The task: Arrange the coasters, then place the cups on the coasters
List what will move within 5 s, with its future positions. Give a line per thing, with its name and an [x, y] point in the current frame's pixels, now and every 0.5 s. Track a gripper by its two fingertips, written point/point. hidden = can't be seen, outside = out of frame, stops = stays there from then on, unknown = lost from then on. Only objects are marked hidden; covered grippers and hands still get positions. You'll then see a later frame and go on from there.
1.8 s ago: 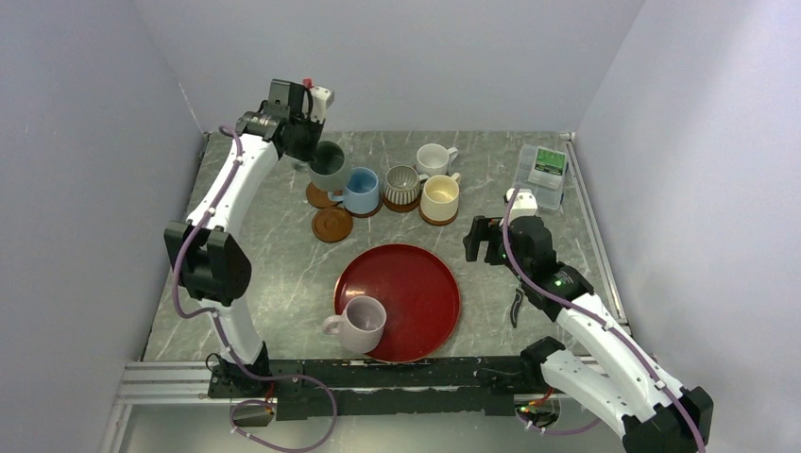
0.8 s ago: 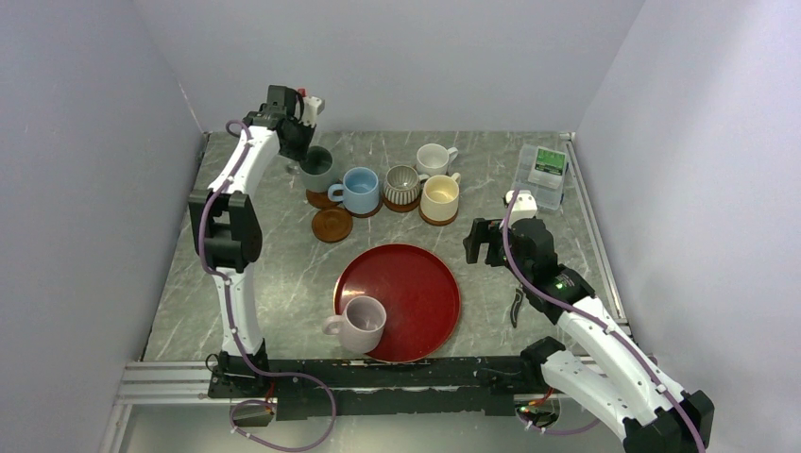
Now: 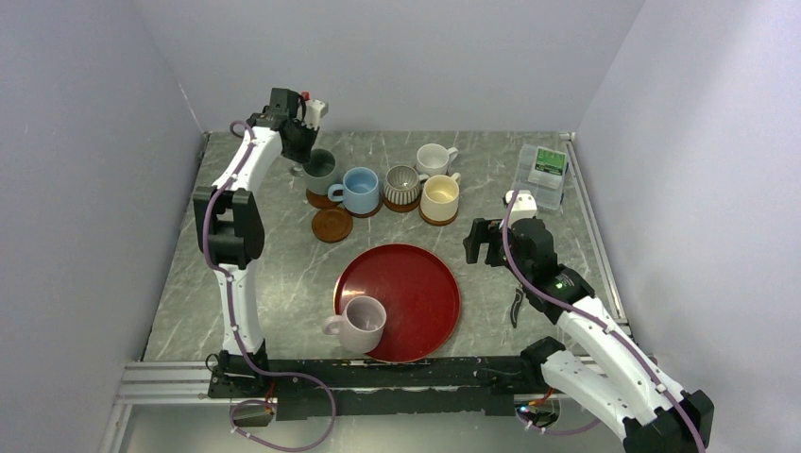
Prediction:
robot's left gripper: [308, 161]/[309, 161] [310, 167]/[311, 167] [310, 164]/[310, 164] [310, 166]/[311, 166] [312, 168]/[312, 168] [312, 170]/[312, 171] [311, 170]/[313, 171] [303, 165]/[322, 173] [289, 131]/[317, 140] [320, 182]/[349, 193] [351, 271]/[376, 283]

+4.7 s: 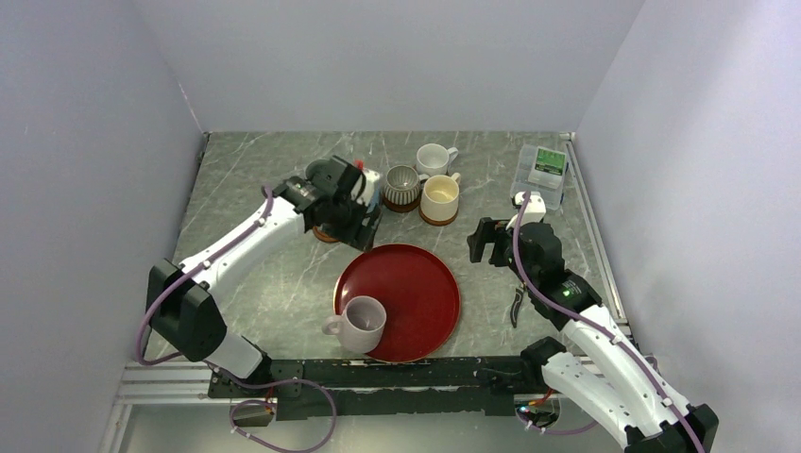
mauve mug: [360, 324] [360, 324] [360, 324] [362, 318] [364, 305] [343, 257] [324, 227] [323, 223] [324, 222] [325, 219] [325, 215]
robot's left gripper: [345, 236]/[371, 248] [348, 281]/[373, 293] [345, 301]/[359, 307] [346, 309]/[351, 311] [349, 296]/[350, 296] [326, 243]/[327, 243] [308, 210]/[308, 210] [312, 214]/[312, 215] [314, 207]/[314, 207] stops

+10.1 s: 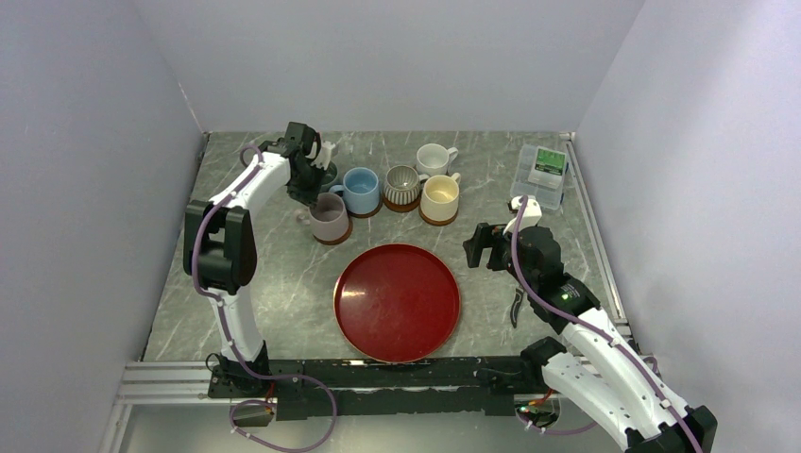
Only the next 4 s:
robot's left gripper: [313, 206]/[315, 207] [315, 207]/[317, 208] [315, 209]/[317, 209] [315, 209]/[317, 209] [314, 208]/[319, 210] [302, 194]/[326, 204] [267, 177]/[304, 181] [220, 202]/[263, 195] [217, 208]/[259, 200]
robot's right gripper: [465, 242]/[499, 239] [465, 242]/[499, 239] [465, 242]/[499, 239] [465, 242]/[498, 239] [465, 242]/[498, 239] [464, 242]/[499, 239] [472, 227]/[510, 228] [516, 200]/[559, 209] [520, 200]/[564, 209]

